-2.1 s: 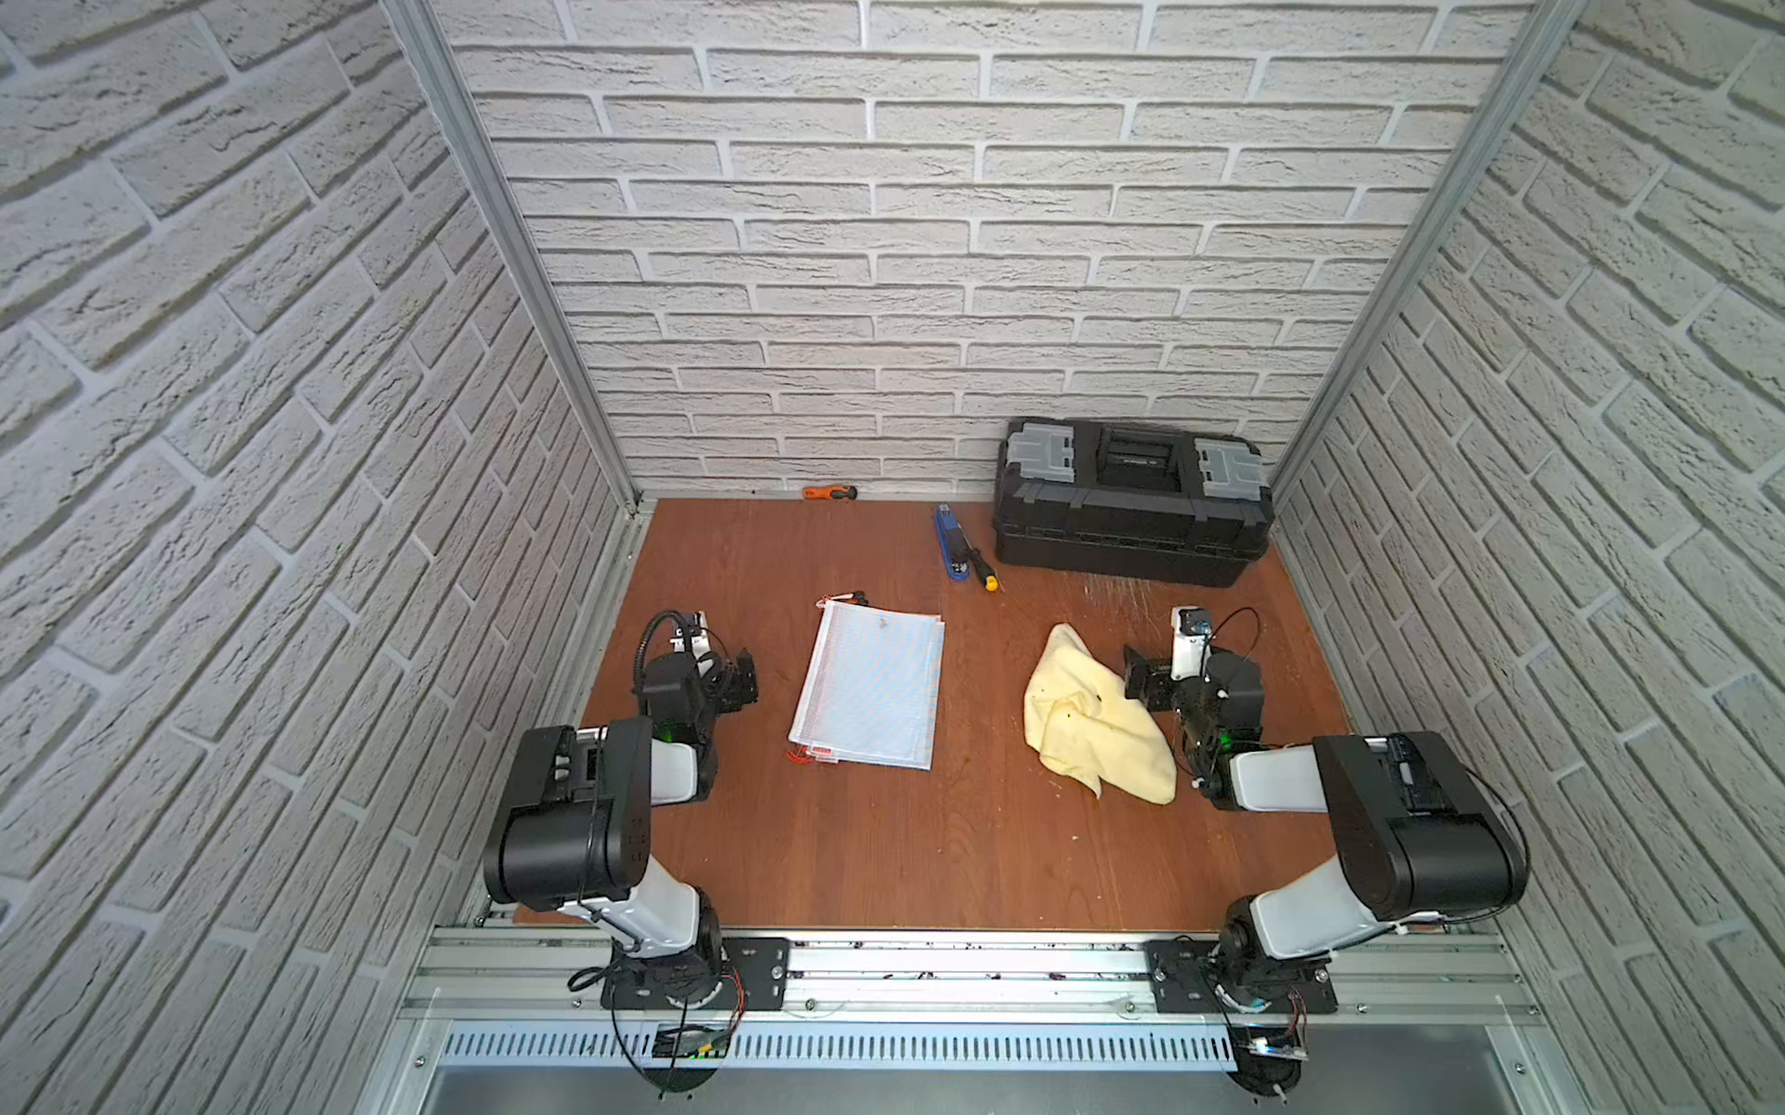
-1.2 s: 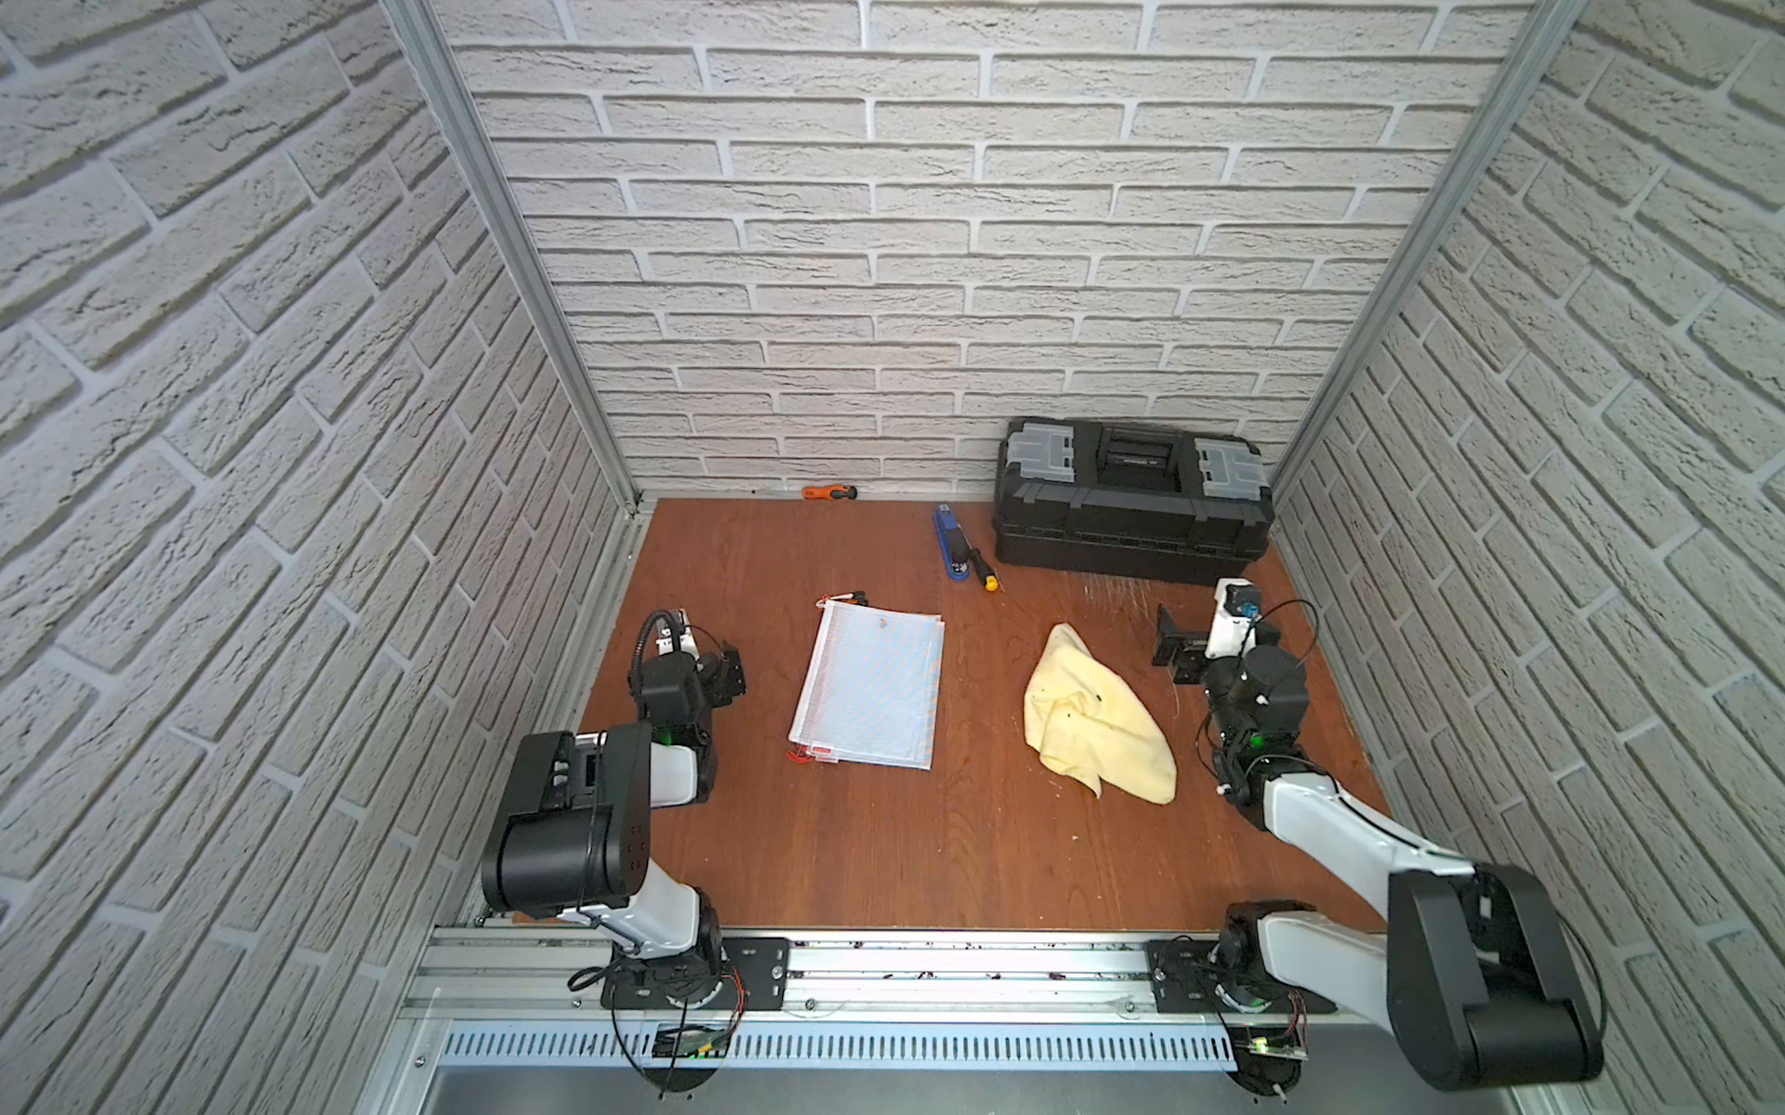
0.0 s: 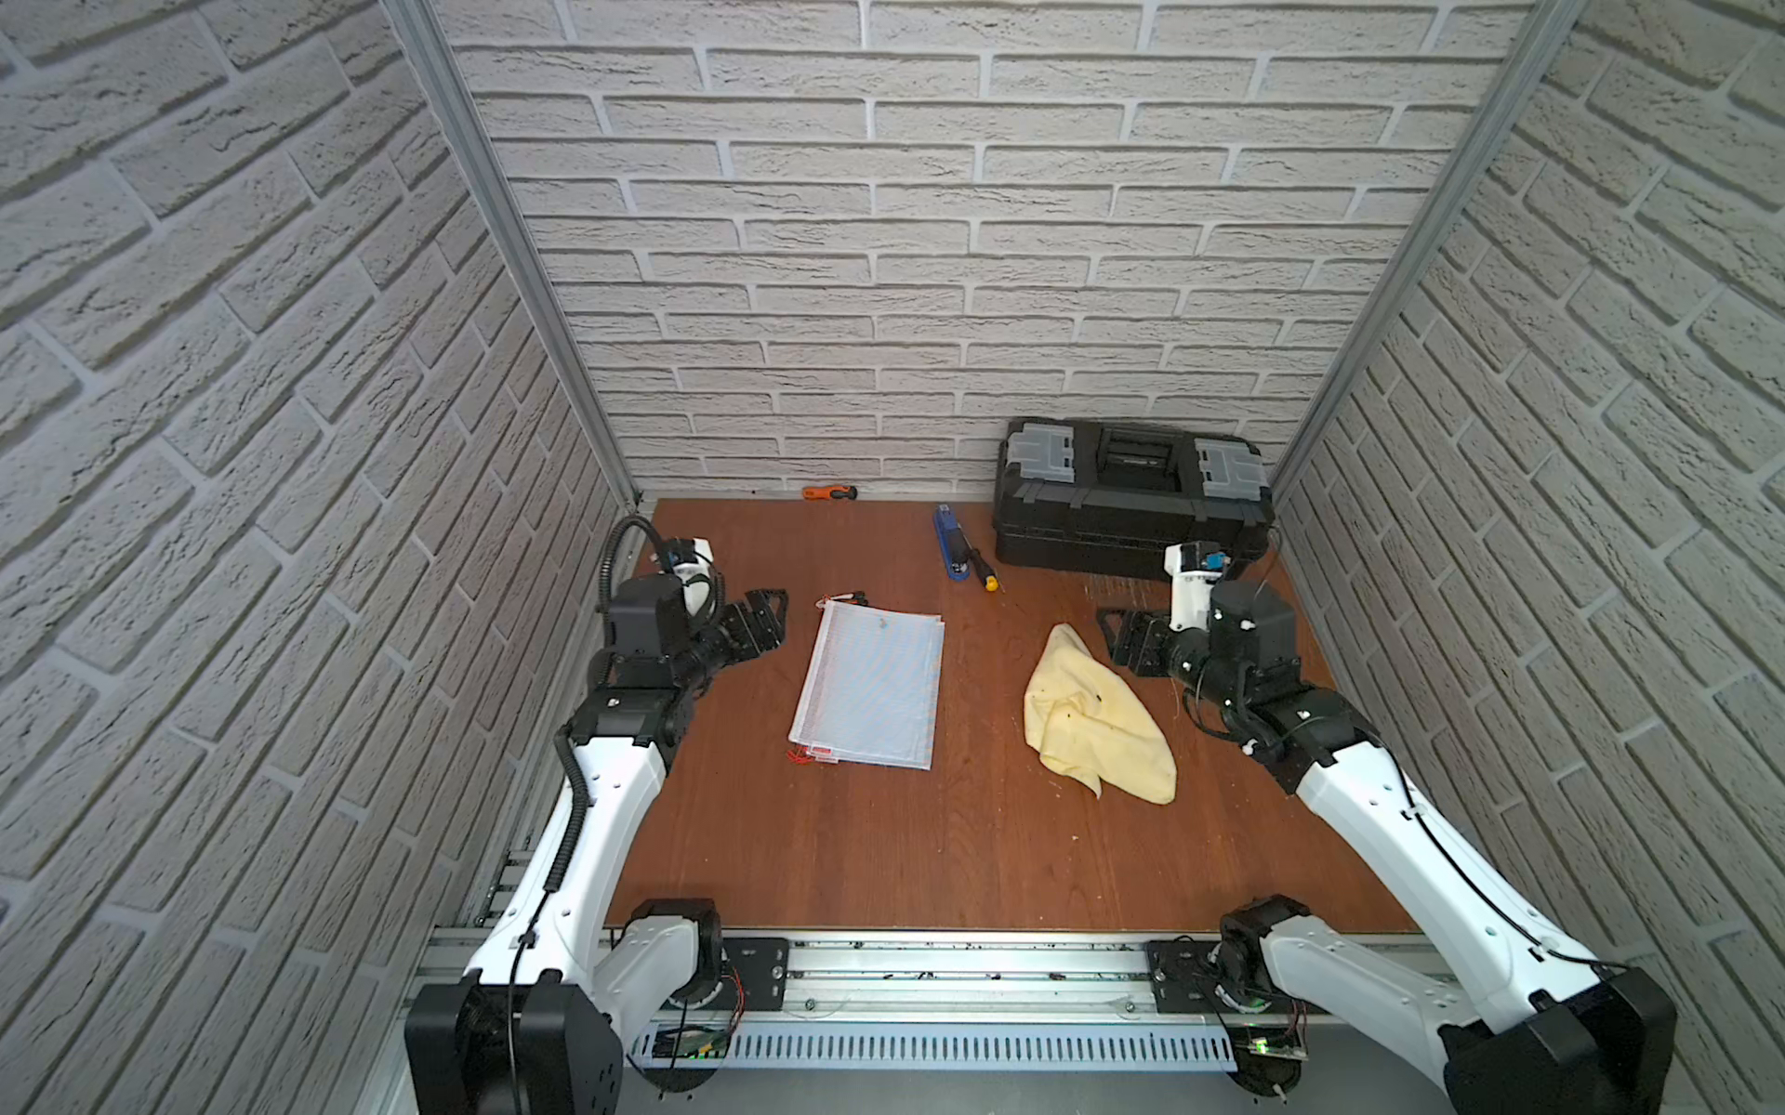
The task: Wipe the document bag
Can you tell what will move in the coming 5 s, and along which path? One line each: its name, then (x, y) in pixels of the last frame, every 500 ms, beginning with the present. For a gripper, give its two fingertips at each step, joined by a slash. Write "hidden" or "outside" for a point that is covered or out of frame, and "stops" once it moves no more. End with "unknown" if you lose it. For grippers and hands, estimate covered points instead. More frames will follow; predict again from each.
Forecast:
robot's left gripper: (733, 613)/(786, 597) (748, 669)/(800, 651) (778, 686)/(814, 669) (800, 697)/(823, 686) (805, 696)/(818, 692) (807, 698)/(818, 694) (814, 697)/(814, 697) (816, 688)/(817, 688) (830, 701)/(831, 701) (809, 673)/(831, 667) (813, 696)/(833, 690)
robot's right gripper: (1101, 612)/(1147, 616) (1009, 660)/(1040, 661) (935, 686)/(957, 685) (930, 695)/(953, 695) (933, 703)/(955, 702) stops

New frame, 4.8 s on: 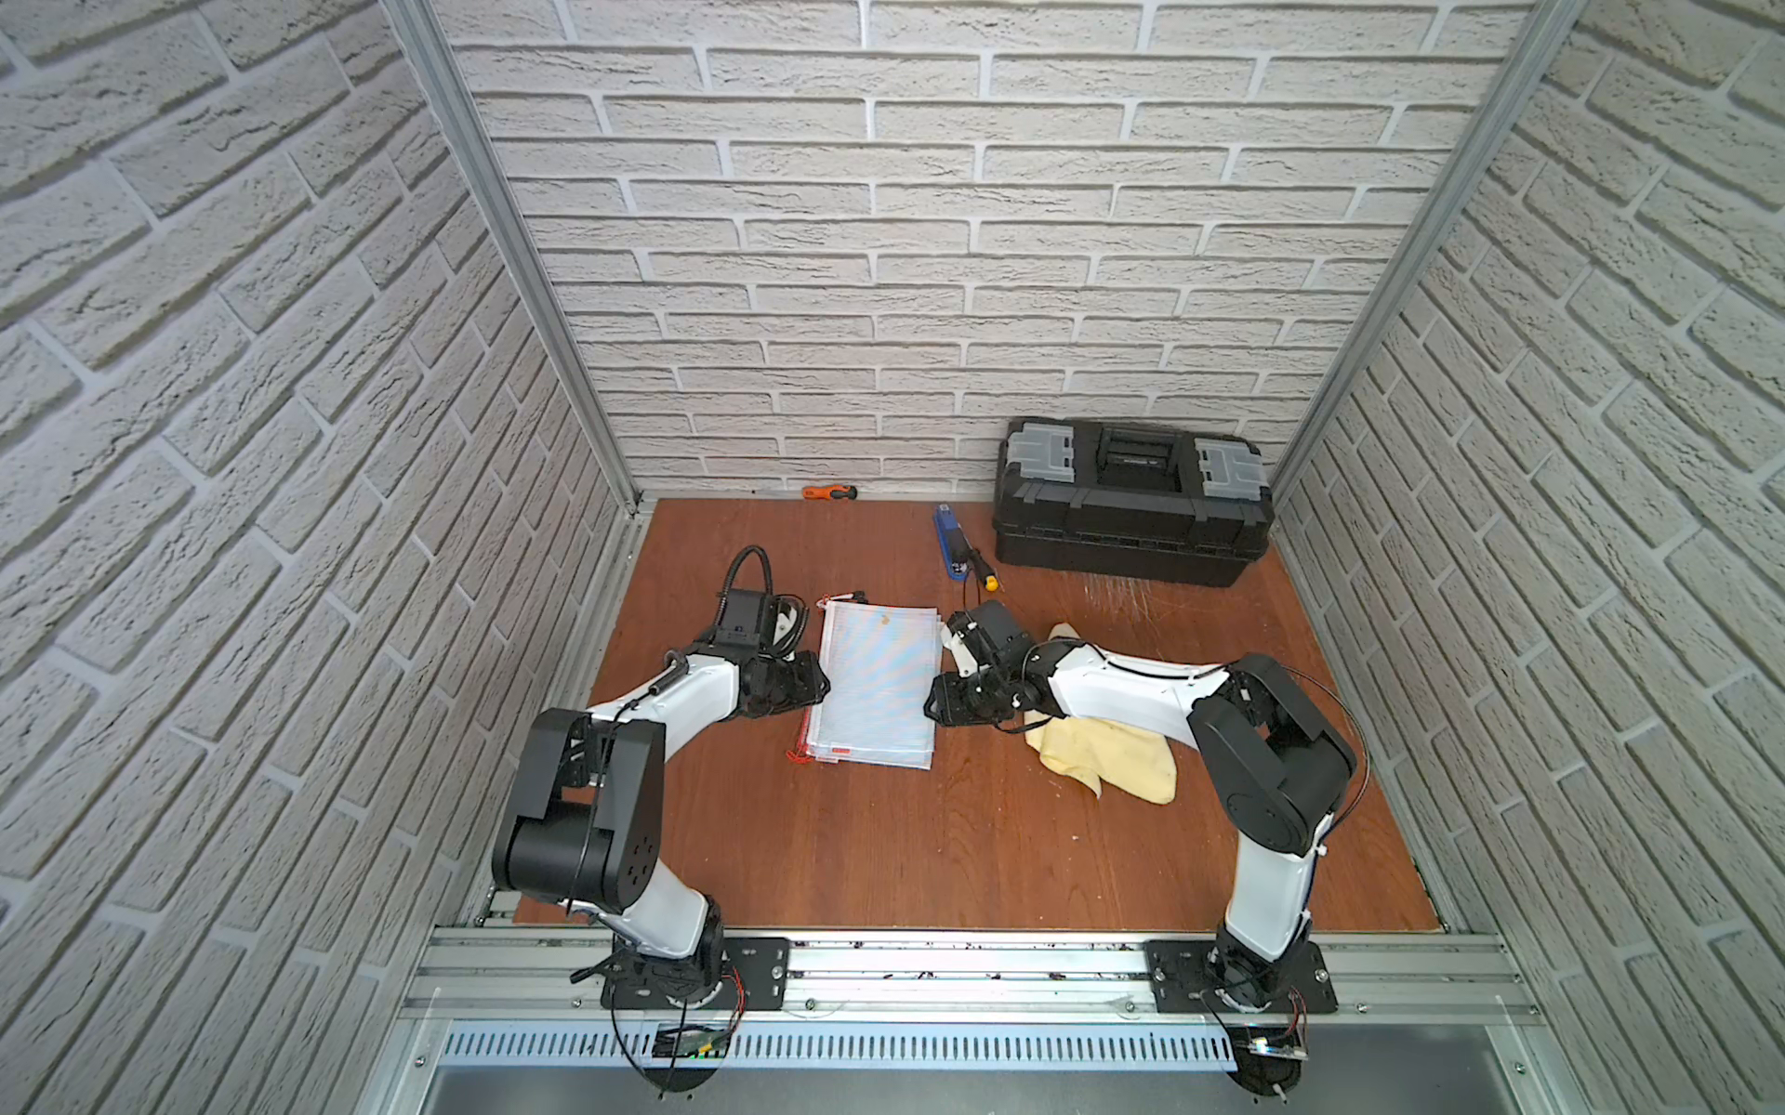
mesh document bag with white zipper: (876, 680) (884, 675) (890, 675) (894, 675) (897, 675) (897, 675) (893, 675) (960, 691) (1005, 714) (963, 719) (969, 721)
stack of document bags with red zippers: (870, 686) (873, 686) (876, 686) (878, 686) (879, 686) (879, 686) (879, 686) (877, 686) (870, 686) (843, 686) (814, 692)
robot's left gripper: (809, 694)/(830, 688) (826, 701)/(845, 696) (833, 701)/(850, 697) (834, 701)/(851, 697) (835, 700)/(852, 696) (835, 700)/(852, 696) (835, 700)/(852, 696) (835, 699)/(849, 697) (828, 698)/(829, 697) (795, 693)/(796, 693) (757, 689)/(758, 688)
robot's right gripper: (925, 712)/(950, 710) (926, 713)/(951, 712) (939, 708)/(964, 710) (929, 713)/(938, 715) (947, 709)/(964, 712) (946, 716)/(964, 720) (947, 720)/(947, 720) (1006, 704)/(1006, 704) (1076, 763)/(1076, 763) (1030, 768)/(1030, 768) (1033, 770)/(1033, 770)

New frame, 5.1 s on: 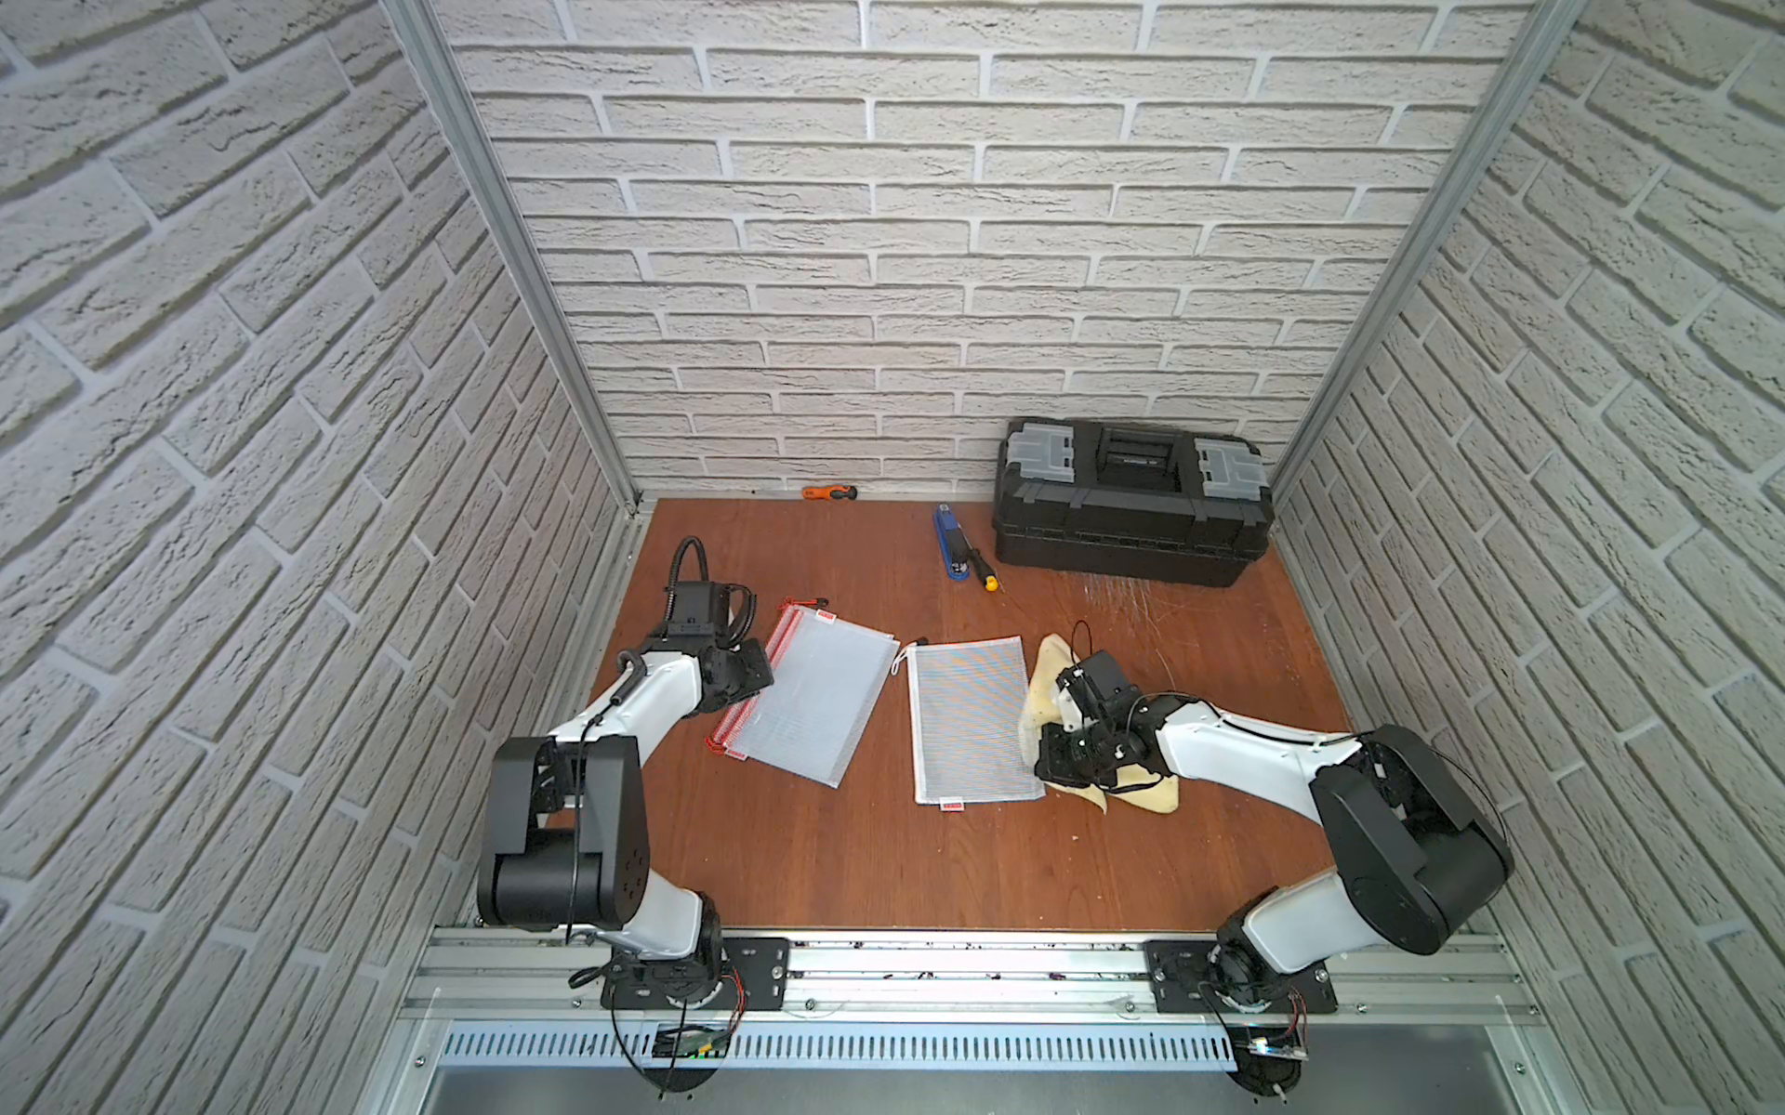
yellow cloth: (1090, 733) (1096, 731) (1101, 731) (1103, 733) (1106, 735) (1065, 720) (1009, 709) (984, 727) (1028, 708) (991, 702) (1026, 700)
robot's left gripper: (756, 681)/(756, 681) (790, 603)/(816, 597) (891, 635)/(906, 634) (912, 659)/(926, 658) stops
robot's right gripper: (1036, 772)/(1038, 773) (1072, 688)/(1111, 695) (1072, 728)/(1121, 733) (1054, 695)/(1108, 703) (1080, 700)/(1081, 700) (1071, 641)/(1071, 641) (986, 683)/(987, 683) (945, 707)/(946, 707) (1005, 680)/(1006, 680) (955, 665)/(956, 665) (1001, 674)/(1002, 674)

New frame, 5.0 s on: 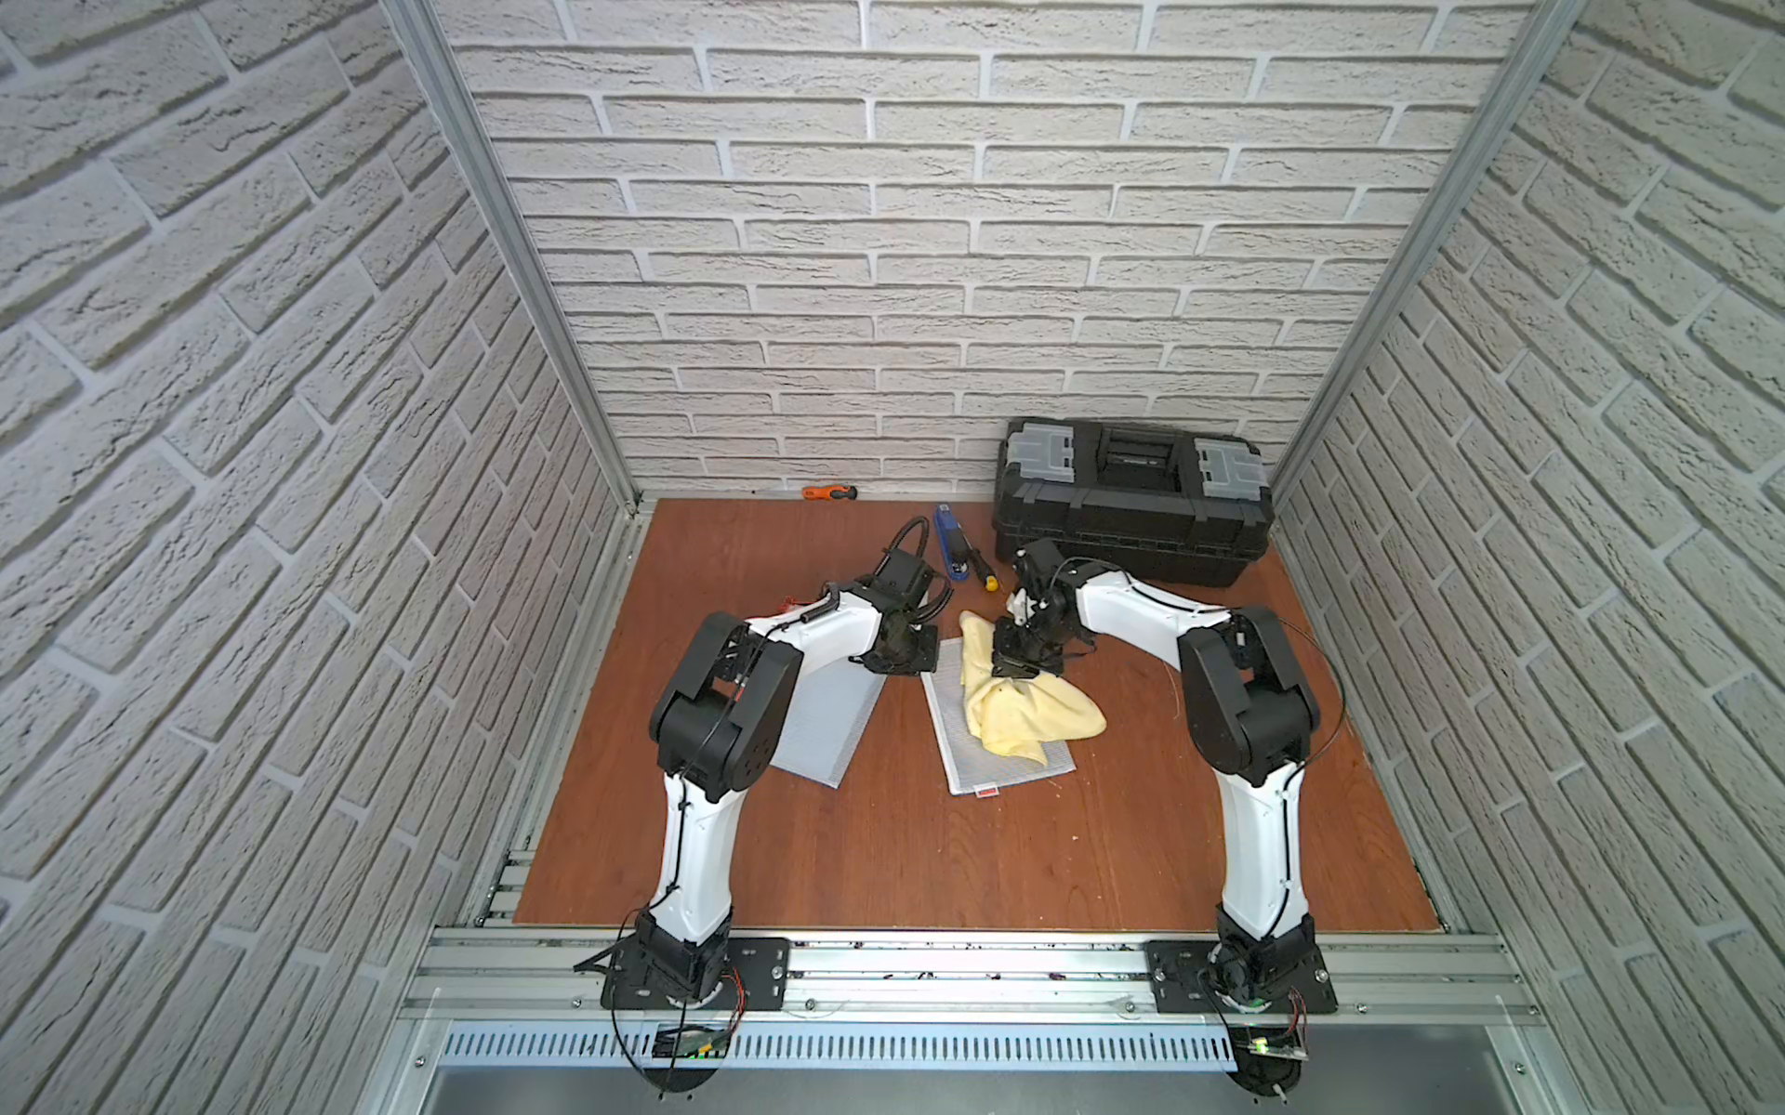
yellow cloth: (1026, 700) (1040, 705) (1001, 697) (1054, 715) (1011, 767) (1032, 772) (1041, 778) (1001, 794) (1113, 794) (1124, 744) (1107, 750)
robot's left gripper: (920, 666)/(921, 666) (920, 666)/(921, 666) (920, 666)/(921, 666) (920, 666)/(921, 666) (920, 665)/(921, 665) (920, 666)/(921, 666) (920, 665)/(921, 665) (920, 666)/(921, 666) (920, 666)/(921, 666) (883, 661)/(938, 665) (916, 716)/(967, 718)
robot's right gripper: (1001, 674)/(1001, 674) (1010, 679)/(1011, 679) (977, 667)/(978, 668) (1027, 683)/(1028, 683) (974, 751)/(975, 751) (1034, 759)/(1035, 759) (981, 734)/(982, 734) (975, 772)/(976, 772) (1098, 765)/(1099, 765) (1110, 710)/(1111, 710) (1078, 722)/(1079, 723)

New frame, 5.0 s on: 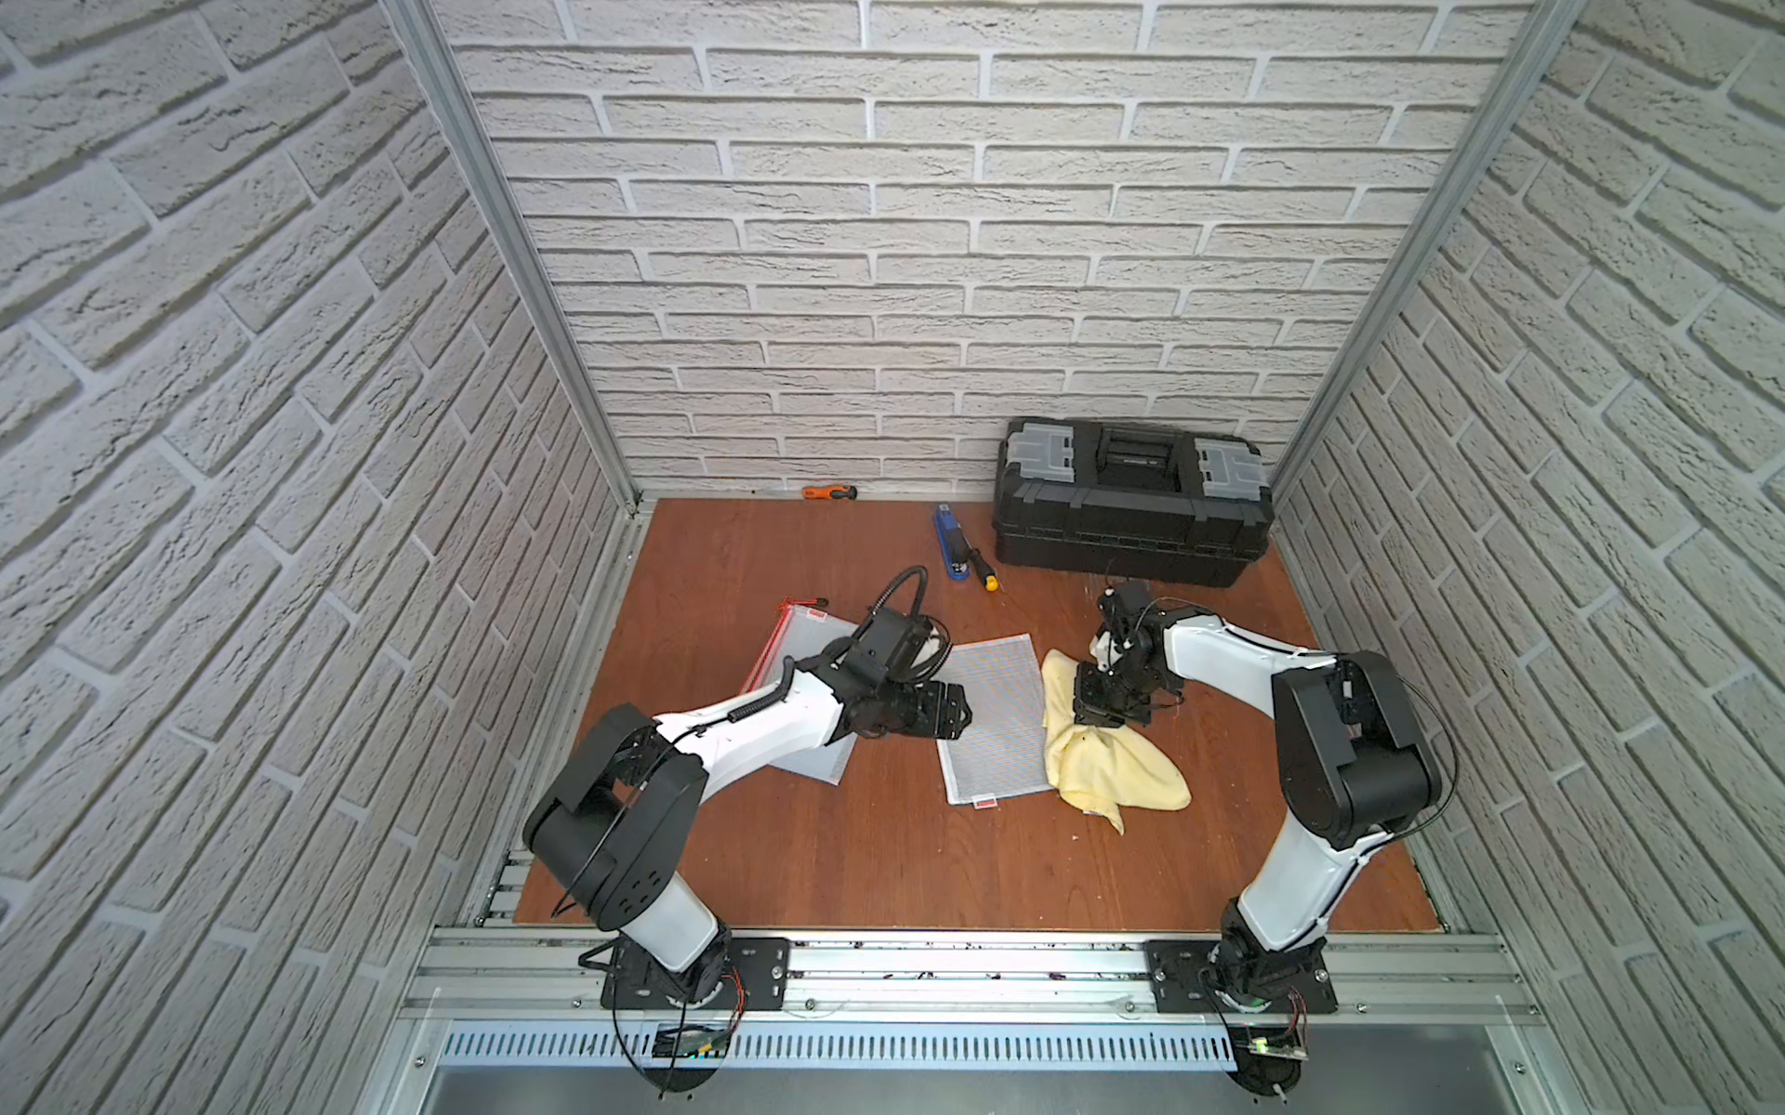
yellow cloth: (1107, 750) (1105, 747) (1105, 747) (1107, 747) (1088, 700) (1099, 711) (1129, 727) (1137, 717) (1113, 721) (1082, 731) (1053, 738)
mesh document bag with white zipper: (996, 719) (998, 718) (1006, 717) (1010, 719) (962, 658) hidden (971, 689) (964, 706) (980, 714) (1003, 719) (1021, 722)
robot's left gripper: (916, 716)/(967, 718) (943, 744)/(980, 735) (964, 742)/(980, 736) (973, 746)/(974, 745) (928, 660)/(929, 660) (828, 654)/(829, 654) (955, 688)/(956, 688) (990, 702)/(1049, 739) (879, 687)/(880, 687) (892, 678)/(893, 677) (950, 718)/(950, 718)
robot's right gripper: (1078, 722)/(1080, 723) (1073, 721)/(1075, 721) (1072, 721)/(1074, 722) (1072, 721)/(1073, 721) (1082, 674)/(1084, 674) (1092, 683)/(1094, 684) (1120, 689)/(1122, 689) (1147, 687)/(1148, 688) (988, 635)/(989, 635) (995, 702)/(996, 702) (1041, 715)/(1043, 715)

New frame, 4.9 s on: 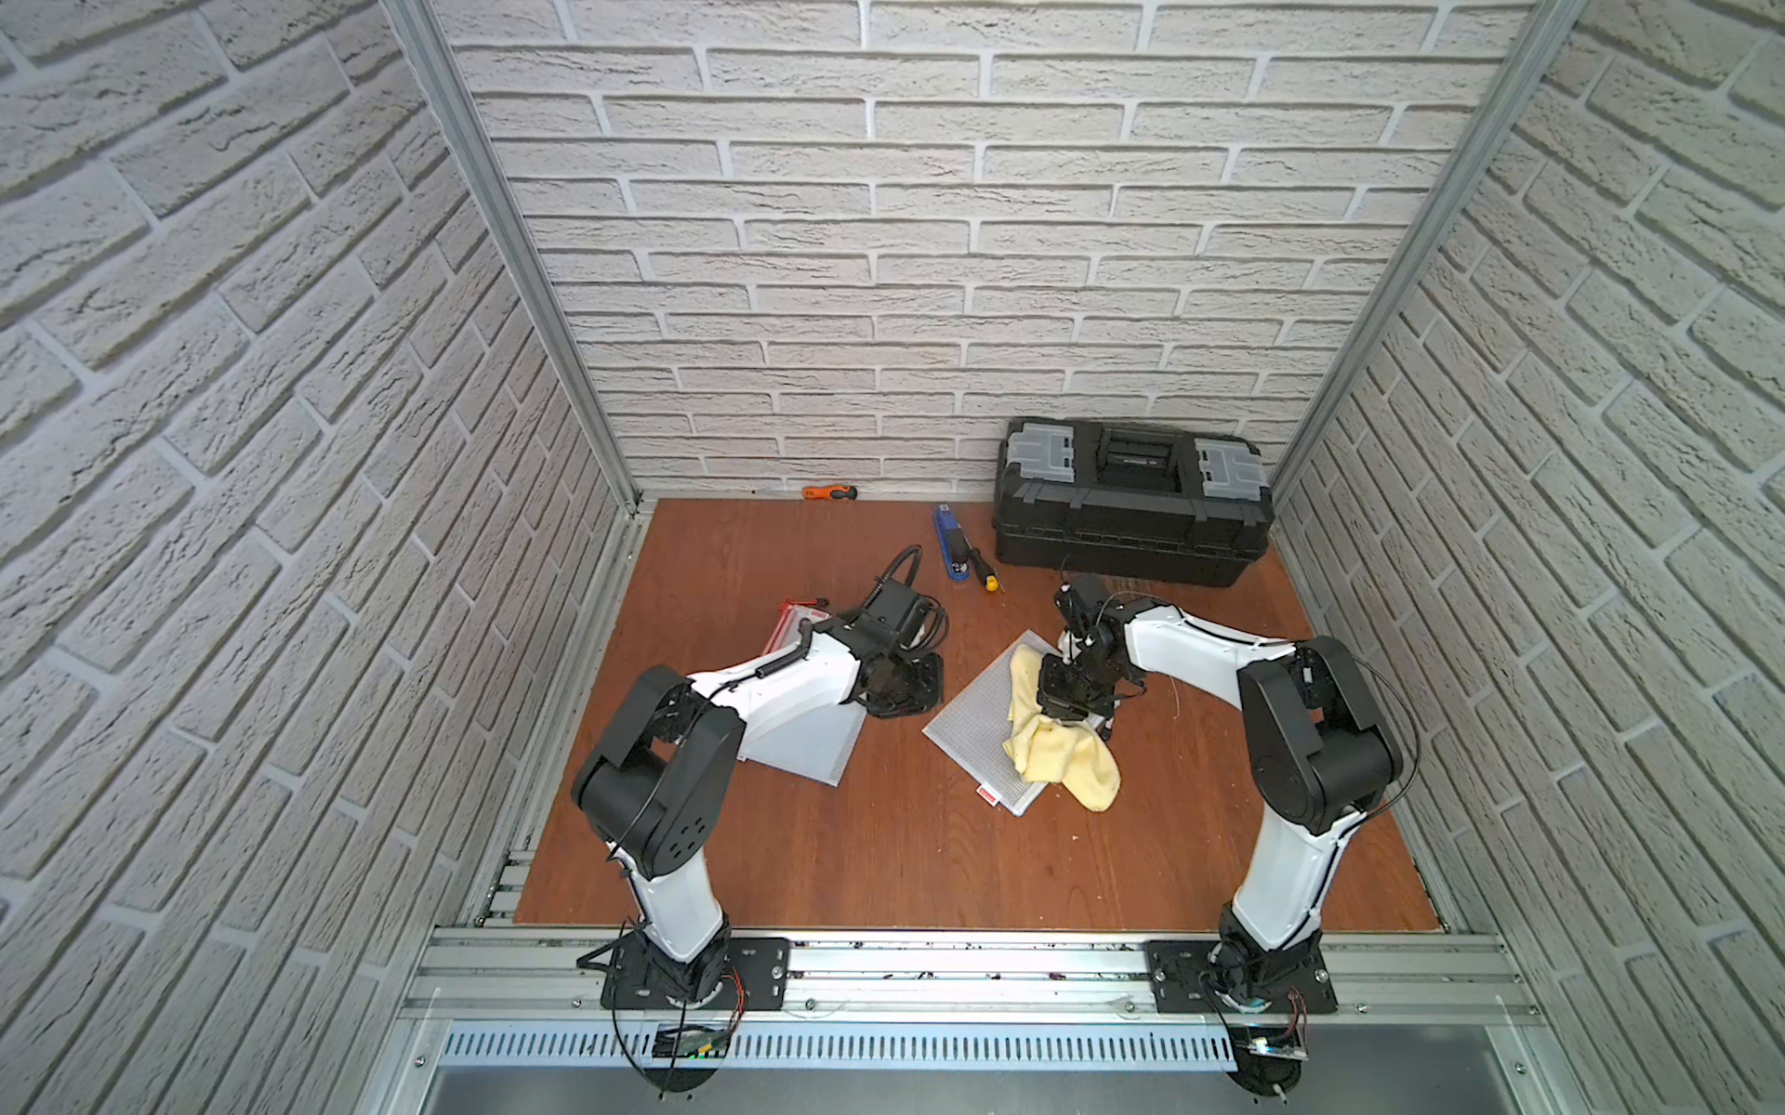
yellow cloth: (1057, 739) (1035, 736) (1012, 733) (1077, 689) (1135, 708) (1073, 688) (1050, 749) (1130, 738) (1177, 748) (1067, 752) (1047, 766)
robot's left gripper: (937, 704)/(937, 704) (958, 736)/(959, 736) (958, 736)/(959, 736) (957, 735)/(958, 735) (958, 734)/(958, 734) (950, 738)/(950, 738) (942, 738)/(943, 738) (936, 740)/(937, 740) (933, 740)/(934, 740) (973, 680)/(984, 679) (984, 726)/(985, 726)
robot's right gripper: (1045, 716)/(1046, 716) (1034, 712)/(1035, 713) (981, 704)/(982, 704) (1064, 669)/(1065, 669) (1131, 677)/(1133, 677) (1047, 662)/(1048, 663) (1043, 717)/(1044, 717) (1132, 713)/(1133, 714) (1193, 702)/(1195, 703) (1053, 715)/(1054, 715) (1016, 731)/(1018, 731)

